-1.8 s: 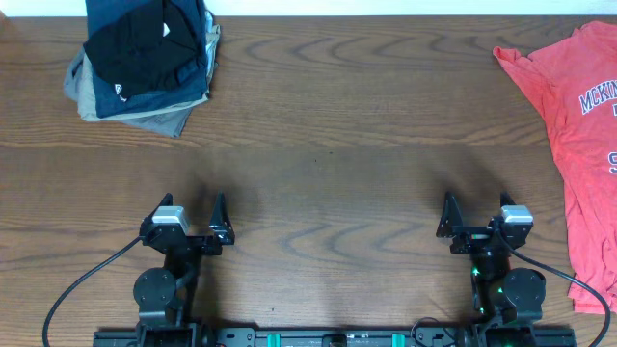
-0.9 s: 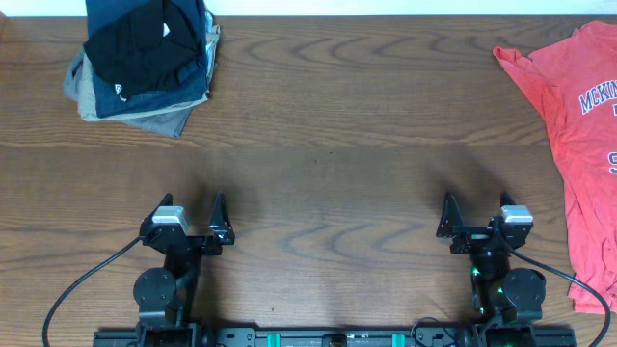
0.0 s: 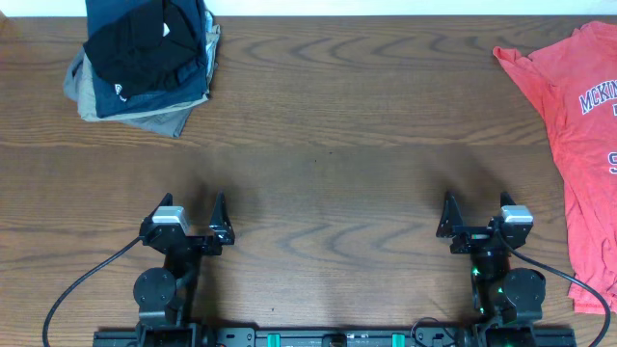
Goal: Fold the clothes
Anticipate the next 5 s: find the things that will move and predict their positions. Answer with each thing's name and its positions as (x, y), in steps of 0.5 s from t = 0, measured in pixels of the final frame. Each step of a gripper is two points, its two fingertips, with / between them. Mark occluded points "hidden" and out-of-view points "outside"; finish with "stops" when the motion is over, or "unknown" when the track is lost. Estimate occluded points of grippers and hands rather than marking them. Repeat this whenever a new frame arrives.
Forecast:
robot's right gripper: (449, 192)/(500, 193) (449, 190)/(498, 189) (427, 201)/(459, 186) (444, 169)/(492, 154) (498, 61)/(555, 71) (556, 39)/(608, 52) (552, 81)/(595, 92) (545, 92)/(579, 99) (548, 92)/(563, 95) (556, 93)/(556, 93) (544, 84)/(544, 84)

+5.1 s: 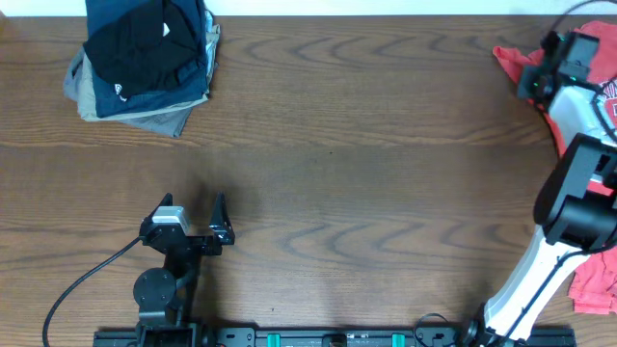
red t-shirt: (583, 143) (517, 127) (393, 138) (353, 162) (346, 169) (341, 173) stops
robot's left gripper: (174, 194)/(222, 194) (174, 194)/(222, 194) (174, 194)/(222, 194) (174, 194)/(222, 194) (174, 194)/(222, 194) (174, 194)/(222, 194) (174, 194)/(222, 194) (192, 193)/(235, 196) (207, 191)/(248, 198) (215, 161)/(254, 158) (201, 189)/(241, 181)
robot's right gripper: (530, 78)/(530, 78) (392, 86)/(392, 86) (287, 161)/(287, 161) (267, 215)/(267, 215) (277, 206)/(290, 202) (372, 121)/(405, 129) (459, 117)/(494, 137) (464, 117)/(499, 139) (459, 114)/(490, 141) (454, 112)/(481, 141) (450, 116)/(478, 144)

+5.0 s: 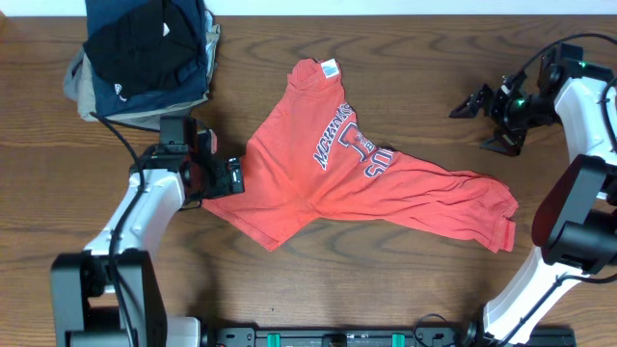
robot's left gripper: (201, 189)/(241, 181) (193, 194)/(234, 186) (194, 200)/(229, 194) (212, 196)/(213, 196) (209, 188)/(210, 188) stops
robot's right gripper: (450, 116)/(478, 144) (424, 125)/(458, 148) (409, 134)/(444, 154) (401, 138)/(437, 156) (425, 146)/(476, 163) (491, 157)/(537, 189) (552, 193)/(584, 237) (548, 206)/(574, 251) (521, 201)/(538, 232) (497, 191)/(519, 218) (494, 201)/(513, 223)

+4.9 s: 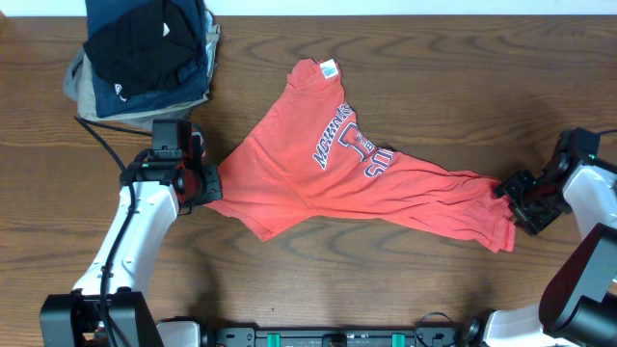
red t-shirt: (342, 172) (342, 172) (342, 172) (342, 172) (342, 172) (342, 172) (331, 179) (309, 199) (360, 236) (326, 256) (371, 158)
robot's left gripper: (206, 188)/(207, 188) (206, 188)/(207, 188) (206, 188)/(207, 188) (206, 188)/(207, 188) (206, 188)/(207, 188) (207, 188)/(208, 188) (210, 187)/(211, 187) (165, 194)/(166, 194) (109, 251)/(111, 251) (84, 151)/(86, 151) outside
robot's right gripper: (495, 198)/(515, 222) (496, 202)/(511, 221) (493, 204)/(508, 221) (496, 204)/(508, 217) (501, 208)/(504, 212) (504, 209)/(504, 209) (526, 192)/(526, 192) (538, 184)/(538, 184) (596, 172)/(596, 172) outside (601, 60)/(601, 60)

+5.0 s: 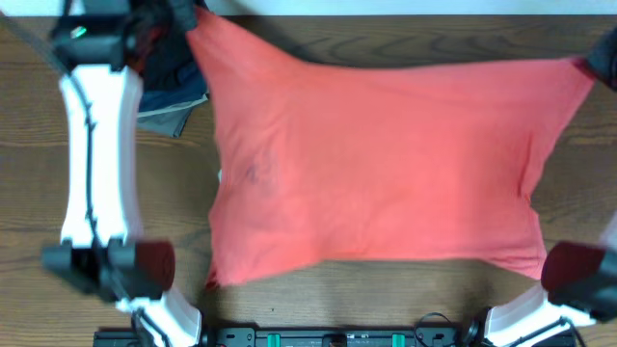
red t-shirt: (371, 158) (363, 155) (356, 152) stops
robot's left gripper: outside (196, 33)/(236, 22) (181, 79)/(228, 66) (154, 143)/(209, 130) (158, 200)/(212, 188) (186, 235)/(221, 224) (189, 246)/(213, 235) (186, 246)/(208, 234) (195, 246)/(217, 235) (201, 251)/(223, 241) (201, 252)/(221, 243)
robot's right gripper: (601, 60)/(601, 60) (531, 66)/(569, 96) (515, 85)/(553, 117) (517, 106)/(559, 142) (503, 122)/(550, 155) (477, 150)/(521, 179) stops

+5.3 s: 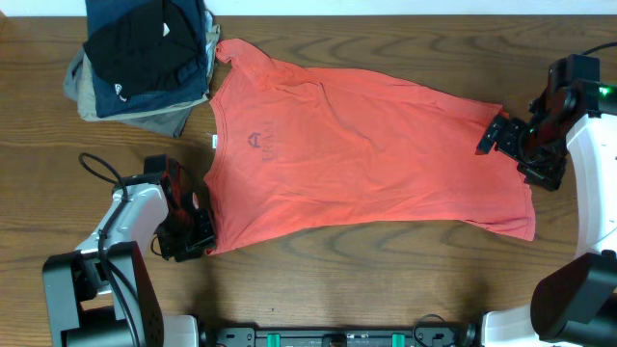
robot's left gripper: (202, 253)/(215, 248) (207, 251)/(208, 250) (208, 250)/(209, 250) (199, 228)/(200, 228) (195, 178)/(196, 177) (202, 177)/(203, 176) (193, 189)/(194, 188) (193, 191)/(194, 190) (193, 192)/(194, 191) (193, 192)/(194, 191) (198, 210)/(199, 210)
robot's right gripper: (478, 151)/(523, 178) (478, 151)/(523, 178) (478, 152)/(523, 178) (478, 153)/(523, 180) (478, 153)/(523, 180) (478, 158)/(523, 187) (526, 192)/(560, 232) (516, 216)/(541, 255) (510, 229)/(523, 250) (516, 239)/(516, 239) (522, 226)/(522, 226)

